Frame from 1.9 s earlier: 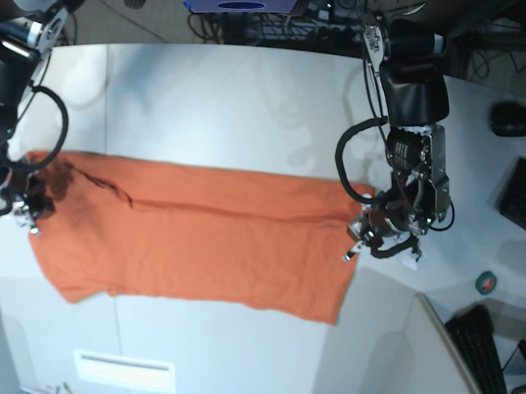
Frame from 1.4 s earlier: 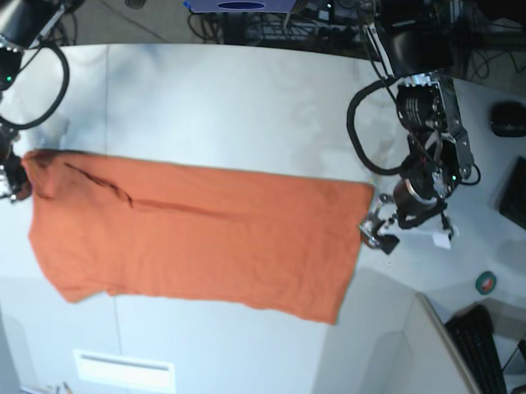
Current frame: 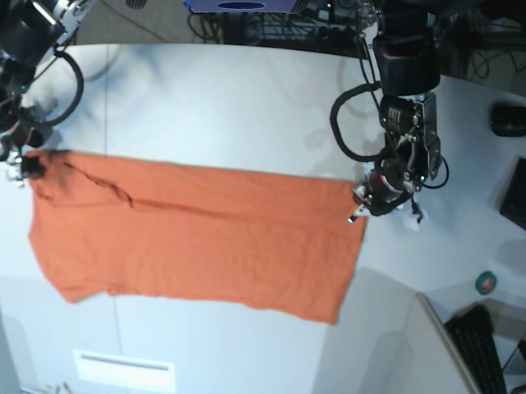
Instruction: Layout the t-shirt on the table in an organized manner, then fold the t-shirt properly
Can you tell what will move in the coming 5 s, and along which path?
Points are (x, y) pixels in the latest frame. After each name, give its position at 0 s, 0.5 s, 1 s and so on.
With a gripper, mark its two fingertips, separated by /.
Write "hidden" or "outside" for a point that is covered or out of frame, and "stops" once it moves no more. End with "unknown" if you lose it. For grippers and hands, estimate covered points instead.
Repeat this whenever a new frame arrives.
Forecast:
orange t-shirt: (196, 236) (195, 234) (195, 184) (196, 169) (196, 163) stops
robot's left gripper: (361, 196)/(358, 199) (359, 193)/(358, 194) (366, 136)/(364, 137) (371, 112)/(363, 118) (422, 110)/(392, 141) (449, 161)/(413, 186) (453, 161)/(416, 186) (453, 162)/(416, 186) (436, 186)/(402, 214) (409, 234)/(366, 241) (379, 236)/(336, 238)
robot's right gripper: (33, 172)/(33, 146) (33, 154)/(33, 153) (29, 107)/(29, 106) (29, 89)/(29, 88) (0, 95)/(0, 66) (20, 255)/(1, 232) (55, 258)/(27, 249) (61, 239)/(34, 230) (49, 235)/(48, 234) (47, 235)/(46, 234) (60, 249)/(60, 249)

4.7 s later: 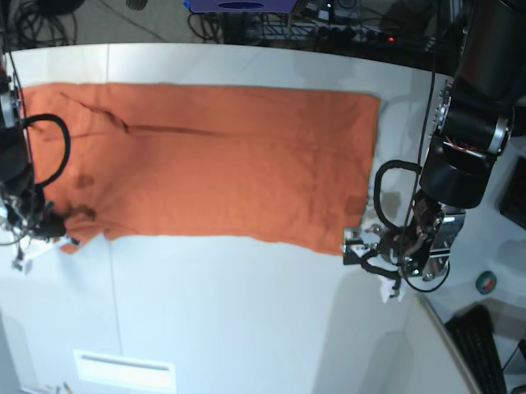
orange t-shirt: (196, 163) (196, 164) (196, 164) (196, 164) (196, 163) (193, 168) (192, 158) (194, 142) (194, 137) (196, 133) (197, 125)
robot's left gripper: (393, 239)/(350, 242) (368, 239)/(325, 241) (356, 241)/(333, 242) (343, 242)/(341, 242) (346, 231)/(345, 231) (352, 244)/(351, 244) (367, 205)/(366, 205) (369, 177)/(368, 177) (369, 175)/(368, 175) (374, 163)/(373, 163) (372, 162)/(371, 162)
robot's right gripper: (50, 242)/(49, 241) (58, 248)/(57, 248) (59, 247)/(58, 246) (54, 243)/(53, 242) (40, 239)/(39, 239) (37, 248)/(36, 248) (36, 224)/(35, 224) (32, 206)/(31, 205) (35, 185)/(34, 185) (35, 164)/(35, 164) (23, 158)/(23, 157)

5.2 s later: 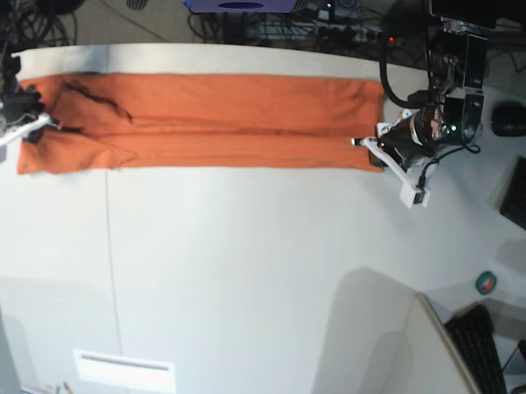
orange t-shirt: (197, 122) (198, 120) (199, 118) (199, 117) (199, 117) (194, 128) (192, 130) (192, 130) (193, 130) (216, 134) (229, 138)
robot's left gripper: (372, 159)/(371, 159) (378, 154)/(376, 154) (376, 153)/(375, 153) (408, 162)/(375, 163) (350, 137)/(350, 137) (337, 158)/(336, 158) (403, 199)/(403, 199) (403, 140)/(363, 151) (377, 157)/(344, 164) (364, 163)/(361, 164) (411, 177)/(409, 177)
robot's right gripper: (33, 144)/(32, 143) (32, 130)/(31, 130) (28, 125)/(26, 124) (7, 142)/outside (26, 154)/(26, 154) (27, 153)/(27, 153) (24, 187)/(24, 187) (15, 179)/(15, 179) (15, 177)/(15, 177) (16, 173)/(16, 173) (17, 171)/(17, 171)

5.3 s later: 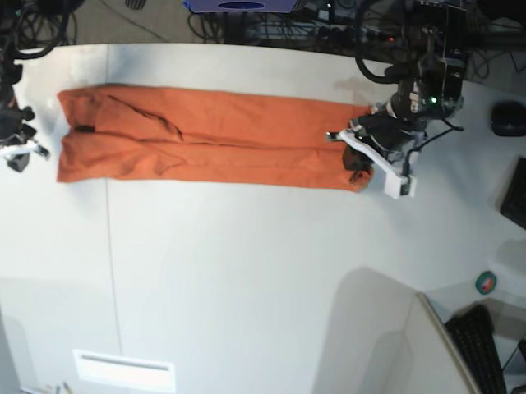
orange t-shirt: (216, 138) (193, 137) stops
robot's left gripper: (350, 165)/(347, 165) (257, 162)/(254, 162) (252, 160)/(249, 160) (253, 162)/(250, 162) (253, 162)/(250, 162) (255, 163)/(230, 160) (233, 187)/(206, 178) (435, 160)/(435, 160) (505, 134)/(505, 134) (510, 128)/(510, 128) (510, 128)/(510, 128)
robot's right gripper: (16, 171)/(16, 171) (16, 171)/(16, 171) (16, 171)/(16, 171) (16, 171)/(16, 171) (16, 172)/(16, 172) (16, 172)/(16, 172) (17, 173)/(17, 173) (173, 163)/(158, 160) (255, 131)/(254, 131) (292, 130)/(291, 130) (298, 135)/(298, 135)

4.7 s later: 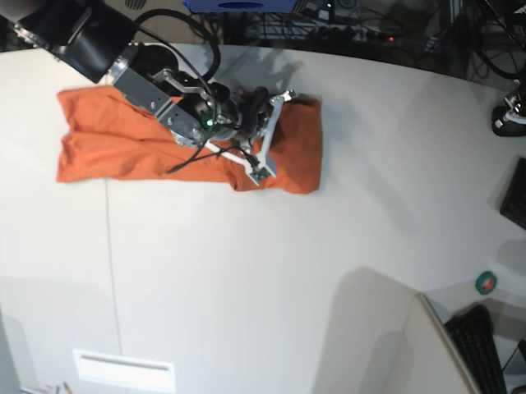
orange t-shirt: (192, 138) (192, 138) (193, 137) (195, 135) (196, 133) (195, 132) (195, 132) (195, 132) (195, 132) (187, 132) (181, 133)
robot's left gripper: (510, 128)/(510, 128) (510, 128)/(510, 128) (510, 129)/(510, 129) (511, 129)/(511, 129) (512, 129)/(512, 129) (512, 130)/(512, 130) (505, 129)/(505, 129) (409, 156)/(409, 156) (337, 151)/(337, 151) (298, 144)/(298, 144) (302, 145)/(302, 145)
robot's right gripper: (270, 131)/(270, 131) (309, 139)/(309, 139) (313, 141)/(312, 141) (313, 113)/(313, 113) (294, 162)/(293, 162) (241, 181)/(240, 181) (149, 230)/(149, 230) (48, 179)/(26, 163) (95, 163)/(71, 152) (113, 152)/(91, 144) (96, 151)/(93, 149)

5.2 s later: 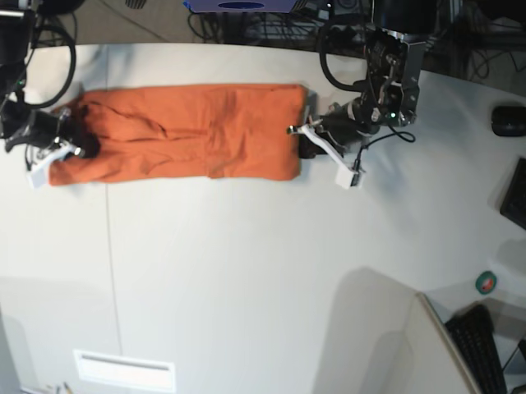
orange t-shirt: (180, 134) (172, 140) (172, 142) (173, 145) (178, 144) (183, 142) (190, 140) stops
robot's left gripper: (299, 152)/(299, 152) (249, 163)/(249, 163) (229, 172)/(229, 172) (266, 157)/(266, 157) (280, 151)/(280, 151) (320, 143)/(320, 143) (337, 149)/(337, 149) (337, 149)/(337, 149) (344, 147)/(344, 147) (362, 144)/(362, 144) (362, 144)/(362, 144)
robot's right gripper: (91, 153)/(89, 152) (69, 179)/(67, 177) (101, 185)/(99, 184) (135, 188)/(132, 186) (156, 182)/(153, 181) (154, 177)/(151, 175) (159, 176)/(156, 175) (162, 167)/(159, 165) (167, 169)/(164, 168) (169, 168)/(166, 167) (191, 169)/(157, 152)

